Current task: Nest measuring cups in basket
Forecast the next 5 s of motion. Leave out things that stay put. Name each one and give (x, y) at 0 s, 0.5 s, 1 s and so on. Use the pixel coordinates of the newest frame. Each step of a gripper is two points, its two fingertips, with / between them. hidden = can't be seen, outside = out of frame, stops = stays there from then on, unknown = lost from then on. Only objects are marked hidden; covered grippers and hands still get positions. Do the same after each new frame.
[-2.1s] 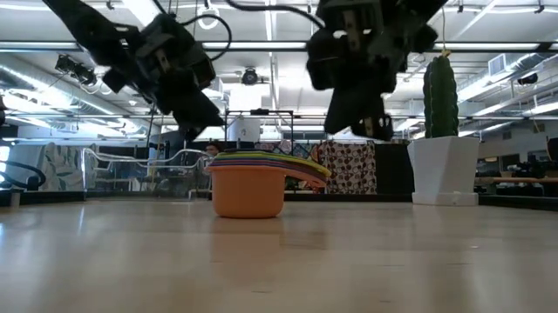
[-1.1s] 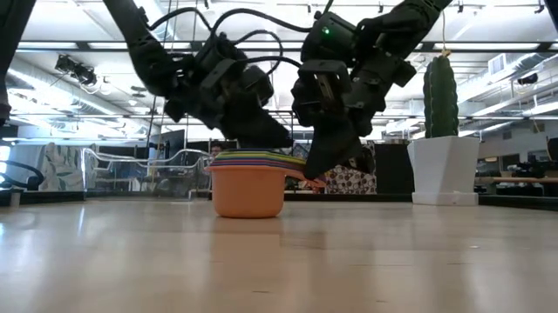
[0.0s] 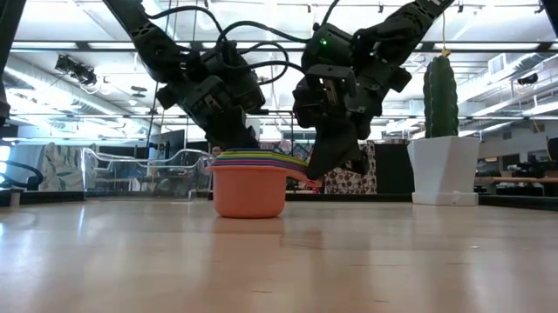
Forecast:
robot's left gripper: (266, 164)/(263, 159) (266, 184)/(263, 179) (276, 177)/(273, 172) (276, 171)/(274, 166) (238, 134)/(235, 128) (185, 136)/(177, 127) (175, 133)/(169, 122) (176, 134)/(171, 123) (176, 134)/(171, 123) (185, 130)/(180, 119) (202, 129)/(198, 119)
robot's right gripper: (309, 177)/(309, 178) (308, 177)/(309, 178) (307, 176)/(307, 177) (308, 167)/(308, 168) (320, 111)/(320, 111) (325, 98)/(325, 98) (333, 97)/(333, 99) stops

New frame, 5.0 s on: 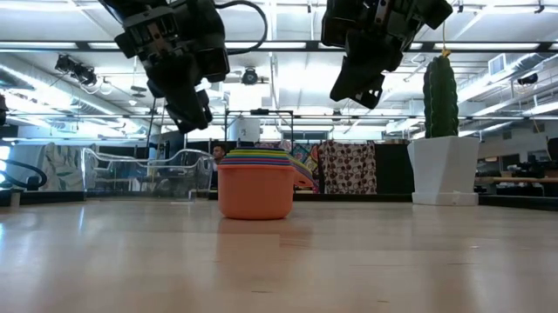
robot's left gripper: (202, 129)/(198, 119) (210, 120)/(206, 108) (229, 131)/(219, 99) (242, 146)/(232, 107) (254, 164)/(244, 123) (259, 165)/(250, 125) (257, 181)/(250, 141) (265, 180)/(256, 140) (264, 193)/(255, 153) (267, 190)/(257, 150) (266, 180)/(258, 152)
robot's right gripper: (333, 97)/(333, 98) (333, 97)/(332, 98) (319, 85)/(319, 87) (289, 49)/(288, 51) (279, 33)/(279, 36) (278, 32)/(278, 34) (278, 32)/(278, 34) (276, 28)/(276, 30) stops

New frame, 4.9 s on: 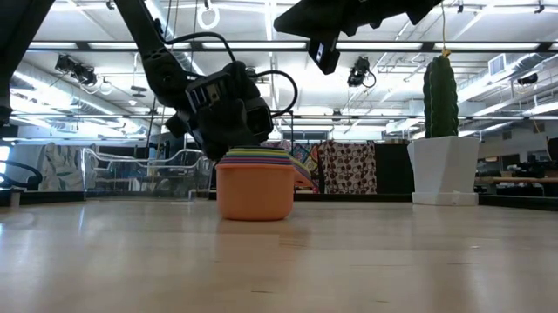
stack of colorful measuring cups: (258, 183) (260, 179) (261, 175) (263, 173) (258, 173) (256, 173) (255, 173) (259, 173) (264, 173) (269, 173) (272, 173)
robot's left gripper: (267, 182)/(258, 151) (264, 178)/(260, 155) (264, 177)/(262, 157) (265, 178)/(264, 163) (269, 168)/(268, 159) (271, 160)/(270, 152) (272, 157)/(270, 149) (270, 159)/(269, 150) (271, 165)/(270, 149) (282, 151)/(280, 138) (273, 123)/(273, 117)

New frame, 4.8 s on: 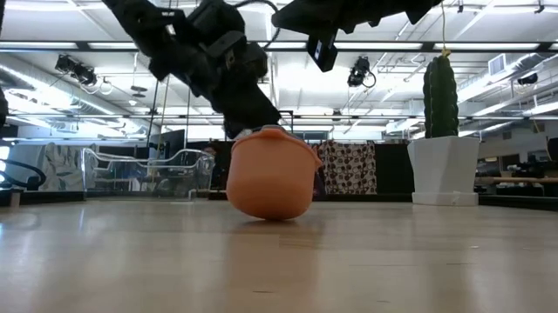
stack of colorful measuring cups: (272, 173) (272, 173) (272, 173) (272, 173) (272, 173) (272, 173) (272, 173) (273, 176) (273, 181) stops
robot's left gripper: (283, 132)/(283, 122) (266, 124)/(267, 124) (248, 108)/(248, 104) (245, 93)/(245, 92) (247, 97)/(247, 96) (228, 112)/(228, 111) (214, 102)/(214, 101) (202, 113)/(202, 113) (198, 128)/(198, 127) (201, 152)/(201, 151) (205, 154)/(205, 153)
robot's right gripper: (272, 21)/(272, 23) (272, 20)/(272, 22) (271, 18)/(271, 20) (269, 17)/(269, 19) (270, 15)/(270, 17) (294, 40)/(294, 41) (280, 96)/(276, 107) (278, 110)/(273, 120) (281, 118)/(277, 127) (276, 128)/(271, 136) (299, 98)/(293, 108)

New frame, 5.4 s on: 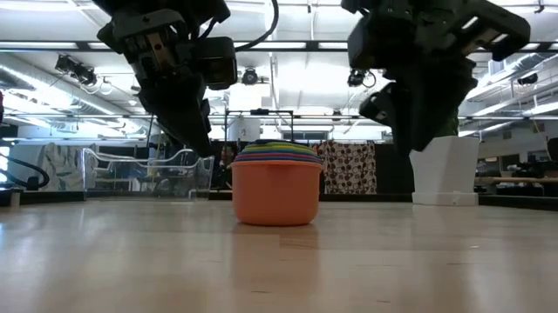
stack of colorful measuring cups: (276, 183) (276, 183) (276, 183) (288, 183) (303, 183) (314, 183) (308, 183) (303, 183) (303, 183) (301, 183) (293, 183)
robot's left gripper: (206, 155)/(206, 155) (197, 154)/(196, 153) (203, 156)/(203, 155) (231, 168)/(231, 168) (250, 186)/(250, 185) (268, 188)/(268, 187) (283, 178)/(283, 178) (257, 200)/(257, 200) (242, 208)/(242, 207) (254, 223)/(254, 222) (255, 222)/(255, 221)
robot's right gripper: (416, 150)/(401, 157) (409, 154)/(397, 160) (389, 153)/(379, 158) (340, 152)/(337, 158) (304, 165)/(304, 169) (295, 157)/(294, 162) (294, 153)/(291, 158) (300, 156)/(299, 161) (352, 144)/(353, 157) (391, 141)/(388, 159) (342, 167)/(341, 187)

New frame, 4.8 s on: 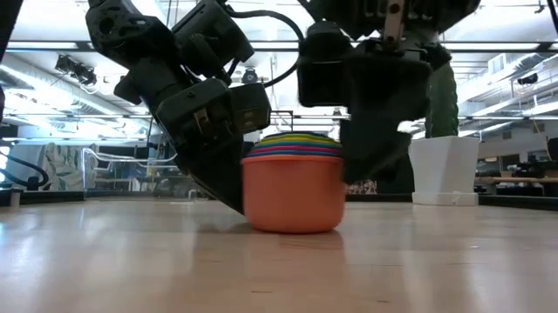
robot's left gripper: (257, 222)/(256, 221) (251, 223)/(251, 222) (243, 225)/(243, 224) (232, 231)/(232, 230) (208, 214)/(207, 213) (184, 193)/(184, 192) (179, 189)/(179, 189) (128, 111)/(128, 110) (167, 79)/(167, 78) (171, 111)/(171, 110) (202, 121)/(202, 119)
robot's right gripper: (352, 161)/(351, 181) (342, 175)/(341, 190) (343, 210)/(343, 211) (376, 189)/(376, 190) (421, 132)/(420, 133) (467, 126)/(466, 127) (448, 122)/(445, 123) (376, 81)/(374, 84) outside outside outside

